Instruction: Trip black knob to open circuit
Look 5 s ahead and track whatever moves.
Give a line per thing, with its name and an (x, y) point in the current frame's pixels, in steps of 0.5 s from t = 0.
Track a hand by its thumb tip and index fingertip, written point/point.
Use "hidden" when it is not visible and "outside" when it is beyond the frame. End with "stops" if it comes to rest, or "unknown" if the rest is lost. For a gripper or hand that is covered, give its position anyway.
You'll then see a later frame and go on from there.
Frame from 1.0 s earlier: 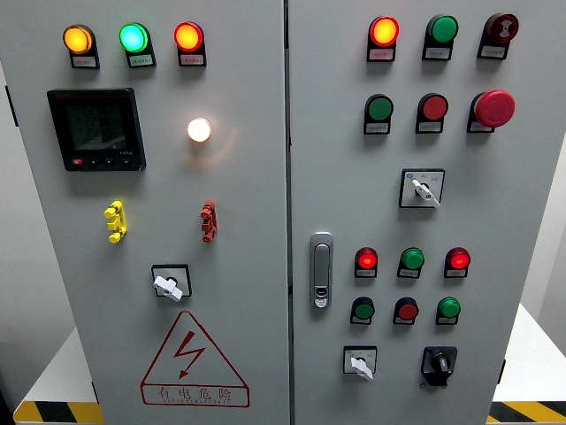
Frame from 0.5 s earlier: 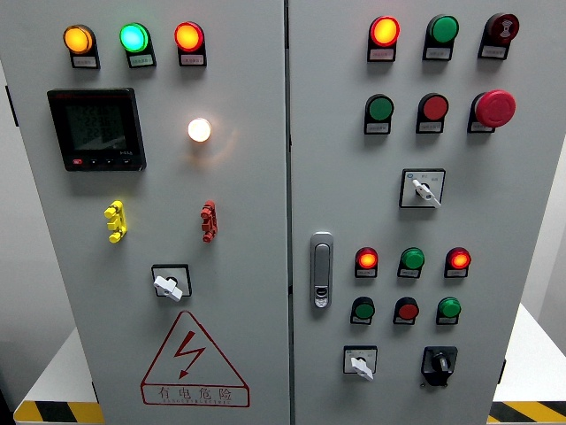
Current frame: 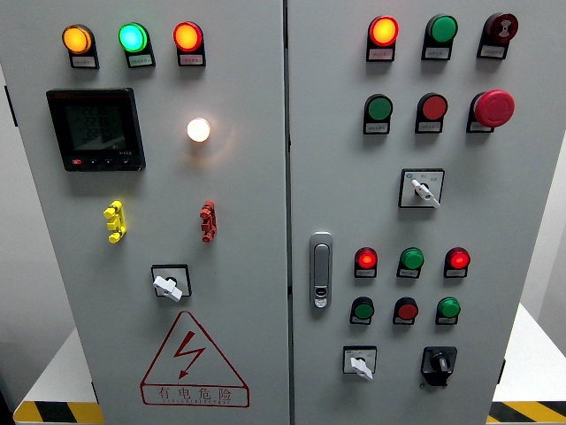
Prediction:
right robot hand: outside outside outside outside outside outside outside outside (460, 423)/(474, 410) (451, 423)/(465, 393) (446, 420)/(459, 386)

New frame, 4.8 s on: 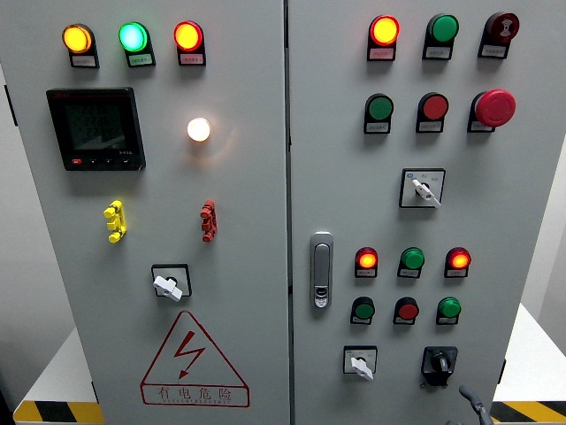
right robot hand: (449, 422)/(463, 389) (441, 416)/(454, 382) (436, 413)/(449, 380) (432, 416)/(446, 381) (429, 415)/(443, 380) (426, 415)/(440, 380) (422, 414)/(438, 380) (420, 410)/(439, 379) (423, 411)/(441, 380) (433, 411)/(448, 380) (447, 411)/(460, 380)

